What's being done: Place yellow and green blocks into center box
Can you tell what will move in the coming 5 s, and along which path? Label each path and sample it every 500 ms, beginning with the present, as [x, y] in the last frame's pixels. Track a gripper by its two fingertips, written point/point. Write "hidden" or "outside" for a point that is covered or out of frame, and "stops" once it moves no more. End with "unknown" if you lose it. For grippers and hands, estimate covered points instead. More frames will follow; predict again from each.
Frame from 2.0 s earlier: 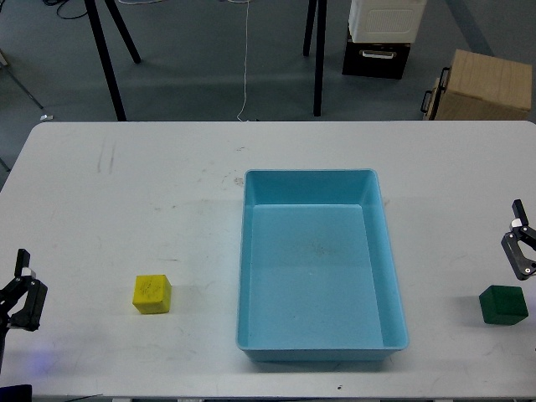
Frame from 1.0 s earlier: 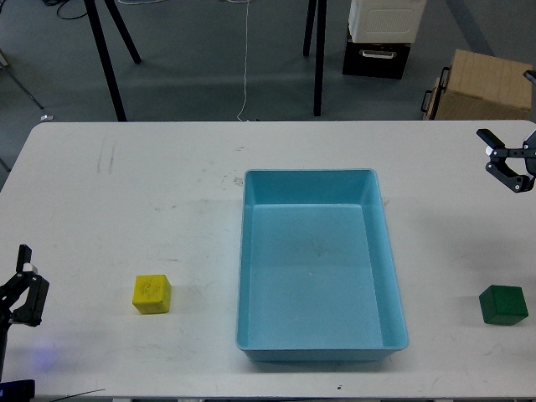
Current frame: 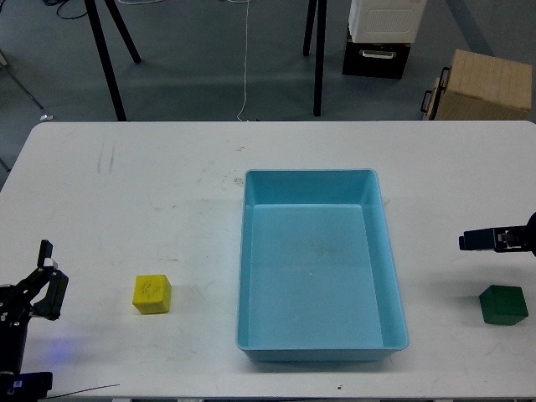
green block: [503, 305] [503, 305] [503, 305] [496, 290] [454, 214] [330, 259] [310, 282] stops
left gripper: [47, 242]/[0, 239] [49, 246]/[0, 242] [50, 247]/[0, 243] [51, 248]/[0, 244] [51, 250]/[0, 246] [57, 251]/[0, 247] [57, 252]/[0, 248] [58, 250]/[0, 246] [61, 247]/[0, 242] [63, 246]/[0, 241] [59, 244]/[0, 239]
right gripper: [469, 245]/[461, 241] [491, 285]/[483, 281] [488, 293]/[479, 293] [479, 284]/[469, 286] [444, 212]/[436, 209] [321, 254]/[312, 251] [308, 247]/[301, 246] [335, 116]/[306, 72] [447, 17]/[502, 10] [523, 109]/[534, 104] [515, 181]/[534, 176]

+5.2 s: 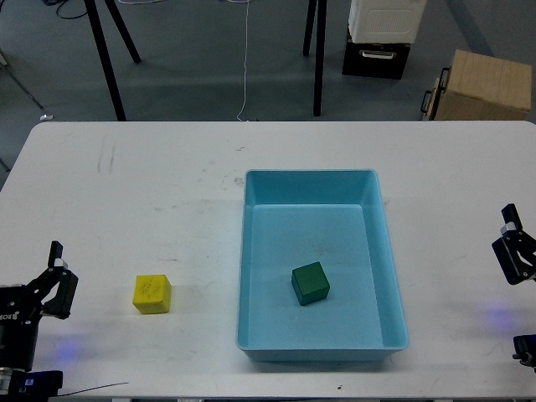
left gripper: [57, 244]/[0, 239] outside outside outside [23, 158]/[16, 211] [87, 152]/[63, 192] [129, 177]/[102, 197] [148, 244]/[133, 246] [175, 266]/[157, 268] [179, 272]/[158, 275] [177, 279]/[156, 282]
right gripper: [508, 206]/[534, 201] [505, 206]/[534, 201] [504, 204]/[534, 199] [501, 202]/[534, 197] [498, 203]/[534, 198] [500, 202]/[534, 197] [501, 202]/[534, 197] [504, 204]/[534, 198] [508, 206]/[534, 201] [511, 206]/[534, 201] [513, 206]/[534, 201]

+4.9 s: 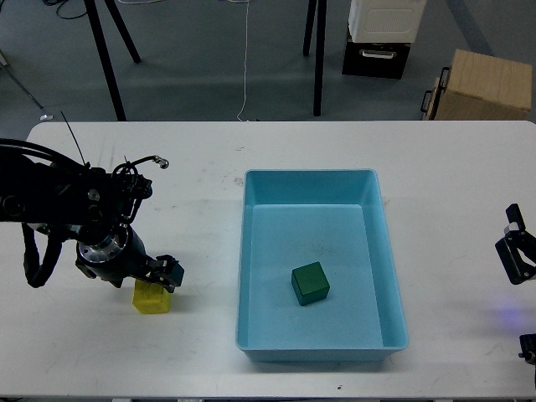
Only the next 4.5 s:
yellow block: [152, 294] [152, 294] [186, 247] [276, 209] [309, 257] [334, 301] [349, 328] stops
left gripper: [178, 277]/[157, 281] [174, 290]/[151, 291] [209, 244]/[182, 244] [301, 208]/[272, 204] [324, 241]/[296, 237] outside outside outside [60, 114]/[0, 108] [70, 213]/[0, 203]
right gripper: [513, 206]/[534, 201] [513, 206]/[534, 201] [516, 207]/[534, 202] [518, 207]/[534, 202] [521, 208]/[534, 203] [522, 206]/[534, 201] [522, 196]/[534, 191] [513, 191]/[534, 186] [503, 200]/[534, 195] [495, 224]/[534, 219]

